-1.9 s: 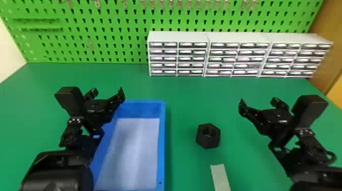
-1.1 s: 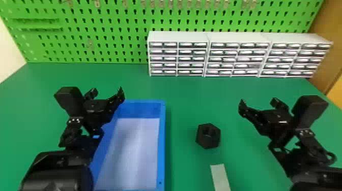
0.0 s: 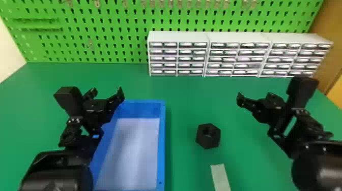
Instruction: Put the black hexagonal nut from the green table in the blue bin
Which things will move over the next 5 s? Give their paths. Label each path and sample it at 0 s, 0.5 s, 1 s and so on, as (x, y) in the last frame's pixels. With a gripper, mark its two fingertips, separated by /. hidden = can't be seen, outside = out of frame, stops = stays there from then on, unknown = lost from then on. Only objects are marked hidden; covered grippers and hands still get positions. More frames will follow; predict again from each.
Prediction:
robot's right gripper: (240, 92)/(267, 92) (235, 91)/(260, 92) (234, 90)/(259, 92) (226, 97)/(249, 99) (217, 104)/(238, 107) (212, 114)/(234, 116) (212, 125)/(235, 126) (212, 128)/(235, 129) (211, 129)/(233, 130) (210, 131)/(231, 132) (210, 134)/(225, 134)

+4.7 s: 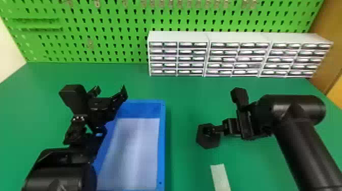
black hexagonal nut: (208, 136) (210, 136) (209, 134) (211, 132) (210, 114) (208, 97) (209, 80) (212, 69) (211, 67) (204, 72) (192, 76)
robot's right gripper: (209, 132)/(230, 133) (212, 135)/(221, 135) (213, 135)/(220, 135) (214, 132)/(220, 132) (212, 120)/(218, 121) (209, 97)/(216, 98) (211, 76)/(218, 76) (217, 64)/(224, 63) (217, 60)/(225, 59) (209, 65)/(217, 64) (196, 69)/(205, 67)

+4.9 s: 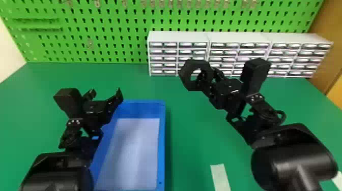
black hexagonal nut: (196, 75) (177, 80) (157, 87) (149, 93) (141, 99) (131, 108) (125, 114) (126, 120) (133, 128) (139, 136) (139, 136)
robot's left gripper: (98, 89)/(121, 88) (96, 88)/(120, 87) (95, 88)/(118, 87) (91, 87)/(115, 86) (87, 86)/(110, 84) stops
robot's right gripper: (199, 69)/(208, 67) (180, 74)/(188, 72) (159, 81)/(167, 79) (151, 87)/(159, 84) (144, 93)/(151, 90) (134, 101)/(142, 98) (125, 108)/(133, 105) (125, 111)/(136, 105) (126, 113)/(150, 102) (142, 100)/(165, 92) (166, 85)/(189, 79)

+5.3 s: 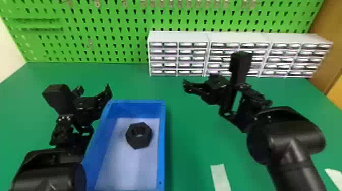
robot's right gripper: (184, 78)/(208, 73) (217, 70)/(243, 67) (242, 71)/(271, 68) (249, 78)/(282, 75) (250, 90)/(283, 88) (246, 95)/(279, 92) (243, 93)/(276, 89) (240, 90)/(273, 86) (239, 90)/(272, 86) (238, 91)/(270, 87) (236, 91)/(268, 87)

